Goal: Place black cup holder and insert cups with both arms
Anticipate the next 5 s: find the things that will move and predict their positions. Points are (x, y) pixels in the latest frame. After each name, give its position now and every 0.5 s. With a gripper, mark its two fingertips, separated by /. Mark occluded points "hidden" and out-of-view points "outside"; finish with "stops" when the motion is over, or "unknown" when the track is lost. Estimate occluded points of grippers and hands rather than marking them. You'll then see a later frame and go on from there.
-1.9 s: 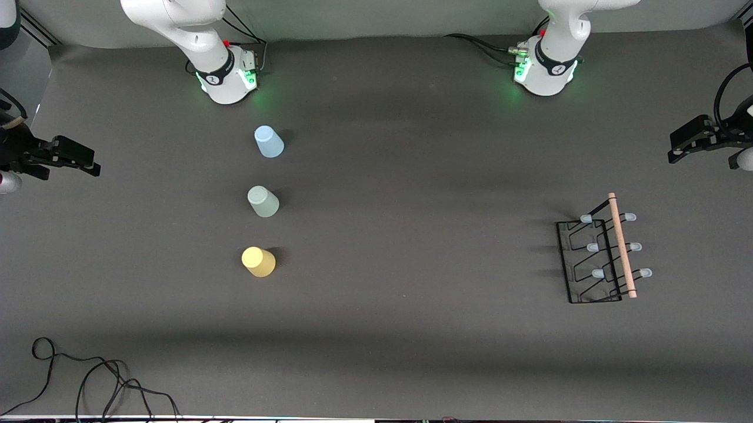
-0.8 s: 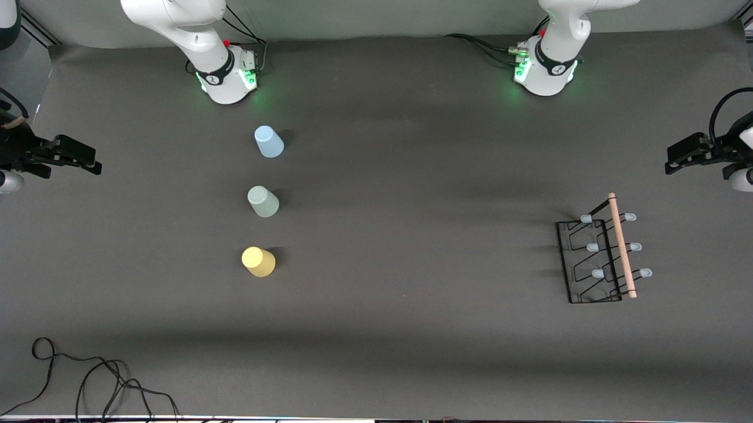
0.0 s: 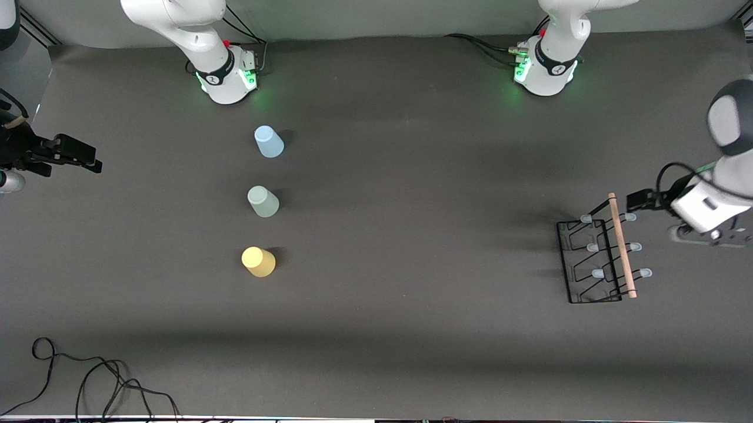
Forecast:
black wire cup holder with wooden handle: (600, 253) (600, 253) (600, 252) (559, 240) (500, 226) (438, 211) (391, 198) (372, 196) stops
robot's left gripper: (630, 208)/(671, 212) (604, 227)/(631, 230) (615, 229)/(621, 230) (582, 212)/(589, 212) (503, 194)/(510, 194) (421, 175)/(427, 175) (372, 160)/(378, 160) (360, 169)/(366, 168) (346, 174)/(378, 171) (435, 181)/(477, 173) (572, 193)/(616, 183)
robot's right gripper: (52, 172)/(99, 169) (52, 172)/(99, 168) (52, 172)/(99, 168) (52, 172)/(99, 168) (52, 172)/(98, 169) (52, 172)/(98, 168) (52, 172)/(98, 168) (52, 172)/(98, 169) (55, 171)/(101, 168) (89, 170)/(134, 170) (176, 184)/(216, 184)

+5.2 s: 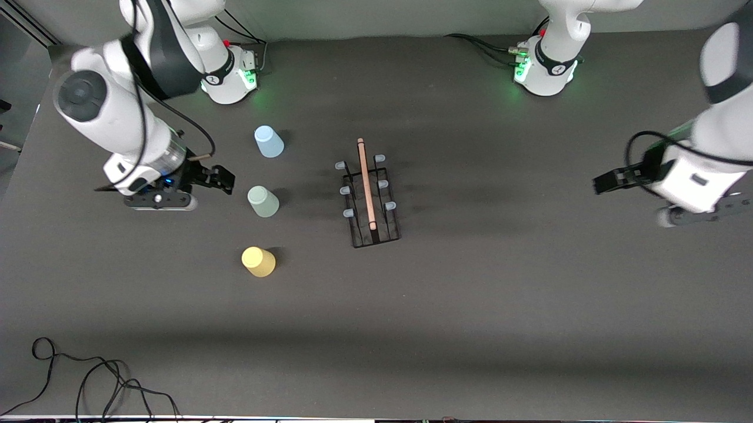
pale green cup: (262, 201) (262, 201) (262, 201) (262, 201) (262, 201) (260, 203) (270, 193) (309, 177) (334, 168) (340, 171) (343, 174)
robot's left gripper: (597, 189)/(642, 180) (632, 178)/(681, 172) (651, 171)/(703, 170) (668, 167)/(722, 166) (665, 166)/(718, 166) (665, 169)/(718, 168) (660, 170)/(713, 170) stops
robot's right gripper: (191, 190)/(228, 191) (220, 198)/(253, 198) (242, 200)/(272, 201) (239, 198)/(268, 200) (240, 197)/(270, 199) (247, 199)/(268, 201) (250, 189)/(273, 191) (297, 167)/(320, 172) (321, 157)/(343, 163) (326, 161)/(348, 167) (325, 162)/(351, 169)

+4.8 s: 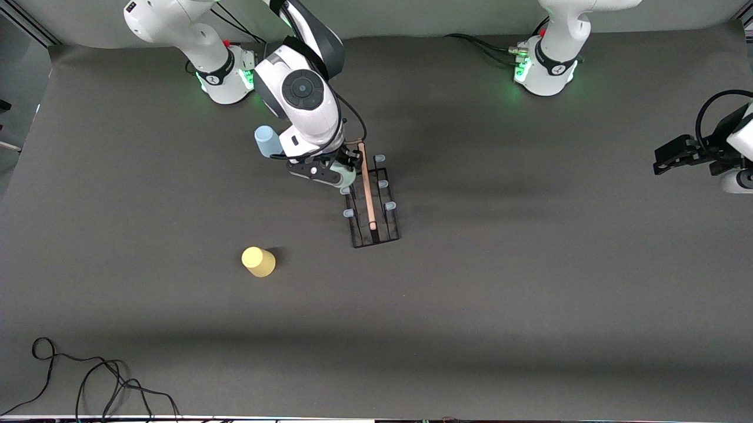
yellow cup: (259, 261) (259, 261) (259, 261) (259, 261) (259, 261) (260, 261) (271, 258) (306, 234) (331, 221) (347, 214) (349, 216)
robot's right gripper: (325, 161)/(351, 168) (323, 164)/(350, 172) (269, 199)/(303, 205) (222, 247)/(255, 252) (239, 257)/(269, 261) (244, 259)/(270, 263) (253, 258)/(274, 261) (295, 228)/(318, 235) (328, 209)/(351, 217) (334, 207)/(357, 215) (311, 206)/(344, 219)

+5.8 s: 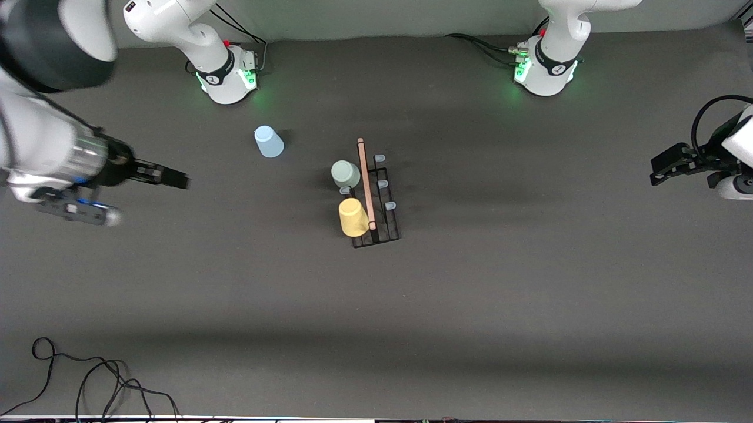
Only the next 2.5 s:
robot's right gripper: (144, 174)/(184, 183) (111, 163)/(154, 169) (106, 167)/(150, 170) (88, 167)/(132, 168) (77, 166)/(120, 165) (78, 168)/(122, 166)

